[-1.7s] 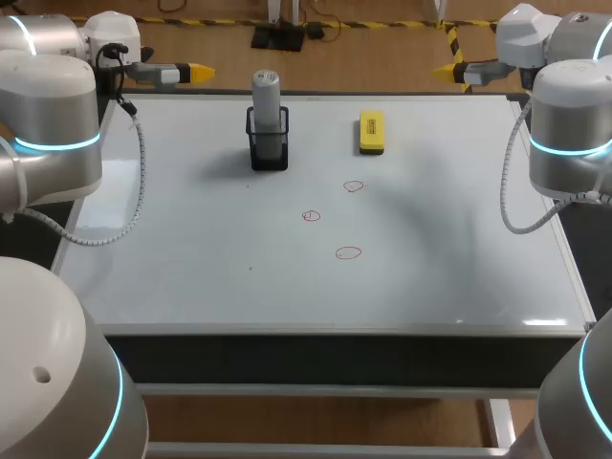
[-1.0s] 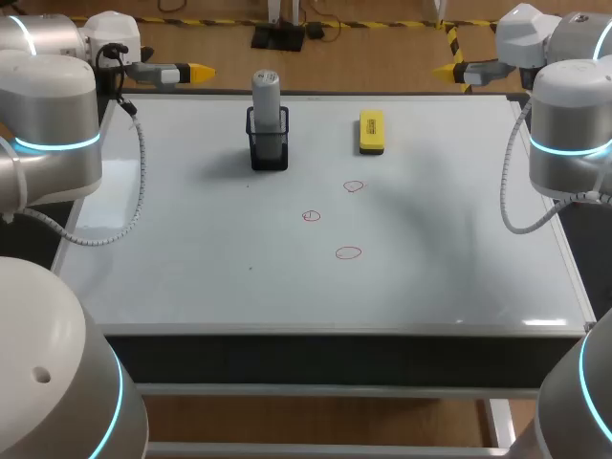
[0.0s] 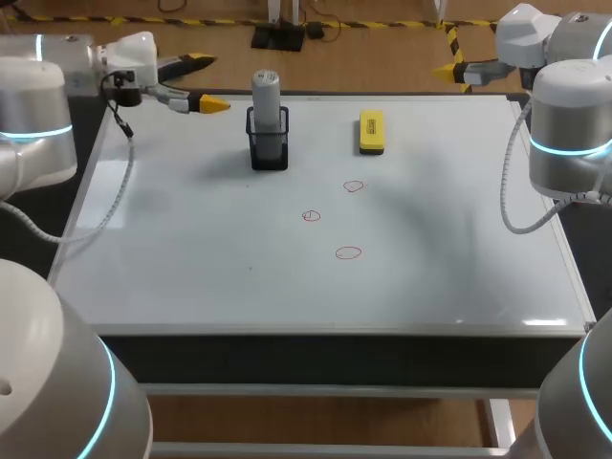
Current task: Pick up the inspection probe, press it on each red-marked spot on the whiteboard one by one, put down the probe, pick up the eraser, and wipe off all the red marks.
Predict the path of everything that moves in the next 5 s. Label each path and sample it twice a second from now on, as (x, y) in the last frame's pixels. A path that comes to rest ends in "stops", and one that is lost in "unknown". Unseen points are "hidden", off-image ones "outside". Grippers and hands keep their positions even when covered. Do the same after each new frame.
grey cylindrical inspection probe: (268, 116) (268, 116) (268, 116) (268, 116) (268, 116) (268, 116) (268, 116) (266, 106) (261, 83) (247, 66) (215, 77)
robot's left gripper: (220, 79) (243, 88) (265, 88) (279, 95) (285, 96) (284, 95) (281, 97) (279, 90) (273, 63) (263, 38) (227, 52)

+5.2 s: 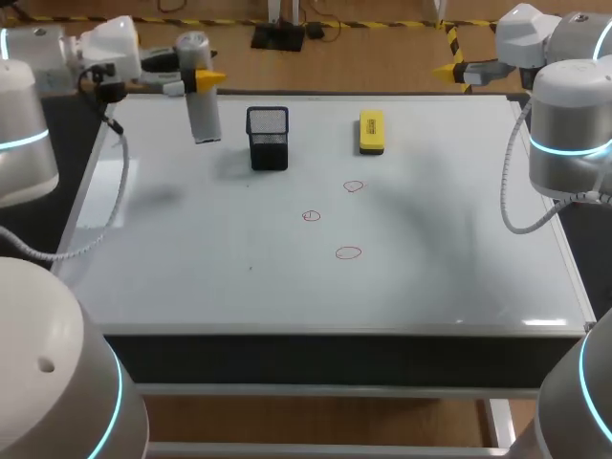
grey cylindrical inspection probe: (200, 87) (190, 102) (179, 116) (169, 131) stops
robot's left gripper: (211, 64) (184, 99) (179, 106) stops
robot's right gripper: (464, 51) (464, 51) (464, 51) (437, 50) (416, 60) (412, 57) (383, 64) (373, 88) (375, 115) (375, 122) (376, 124)

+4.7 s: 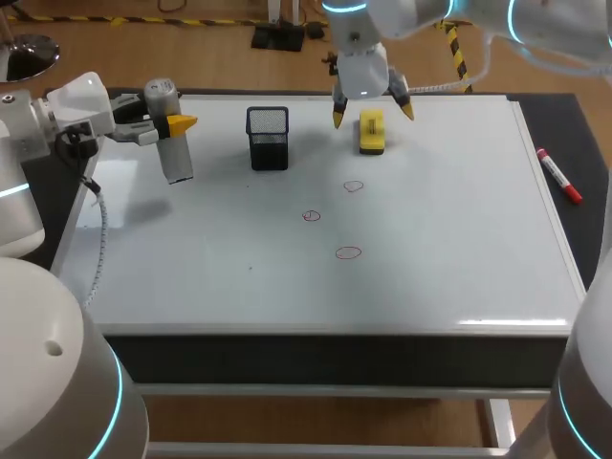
grey cylindrical inspection probe: (169, 131) (169, 131) (169, 131) (169, 131) (169, 131) (169, 131) (169, 131) (169, 131) (199, 135) (229, 139) (272, 146)
yellow whiteboard eraser: (372, 132) (372, 132) (373, 131) (374, 130) (376, 129) (385, 115) (433, 104) (469, 116) stops
robot's left gripper: (179, 106) (179, 106) (179, 106) (179, 106) (179, 106) (179, 106) (179, 106) (179, 106) (179, 106) (221, 110) (292, 125)
robot's right gripper: (376, 122) (378, 126) (379, 130) (380, 133) (379, 134) (386, 117) (434, 107) (470, 118) (475, 119) stops

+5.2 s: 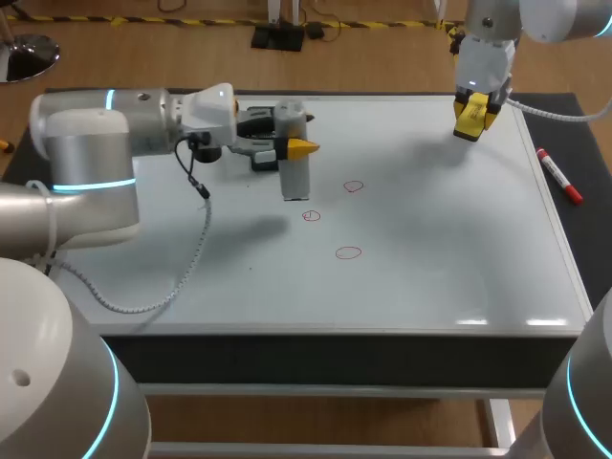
grey cylindrical inspection probe: (293, 150) (301, 167) (307, 173) (308, 176) (308, 176) (283, 168) (242, 164) (189, 167) (162, 170) stops
yellow whiteboard eraser: (472, 117) (472, 117) (472, 117) (472, 117) (472, 117) (472, 117) (472, 117) (472, 117) (471, 117) (448, 133) (400, 170)
robot's left gripper: (307, 129) (316, 146) (322, 154) (323, 157) (323, 157) (314, 147) (253, 142) (195, 143) (172, 146) stops
robot's right gripper: (475, 119) (475, 119) (475, 119) (475, 119) (475, 119) (475, 119) (475, 119) (475, 119) (475, 119) (451, 135) (401, 172)

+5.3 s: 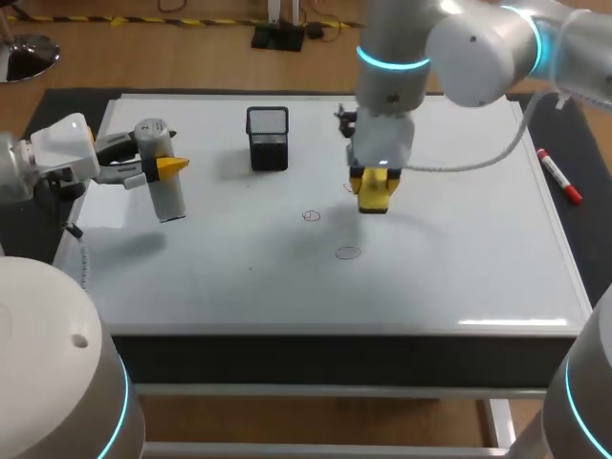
yellow whiteboard eraser: (375, 188) (324, 211) (315, 215) (307, 219) (307, 220) (321, 214) (330, 208) (357, 172) (423, 136) (462, 123) (465, 121)
robot's right gripper: (374, 190) (324, 212) (305, 217) (300, 220) (304, 222) (323, 216) (332, 209) (352, 177) (428, 136) (467, 126) (468, 124)

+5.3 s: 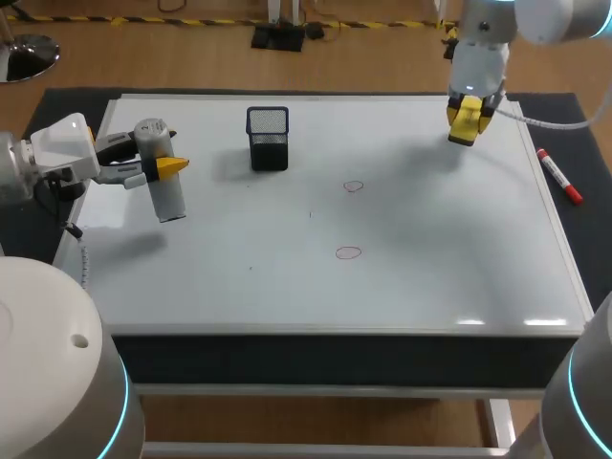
grey cylindrical inspection probe: (162, 170) (206, 176) (253, 164) (296, 150) (331, 144) (347, 142) (355, 143) stops
robot's left gripper: (172, 146) (217, 155) (269, 145) (312, 131) (347, 125) (363, 124) (371, 124) (374, 125) (374, 127) (374, 127) (359, 121)

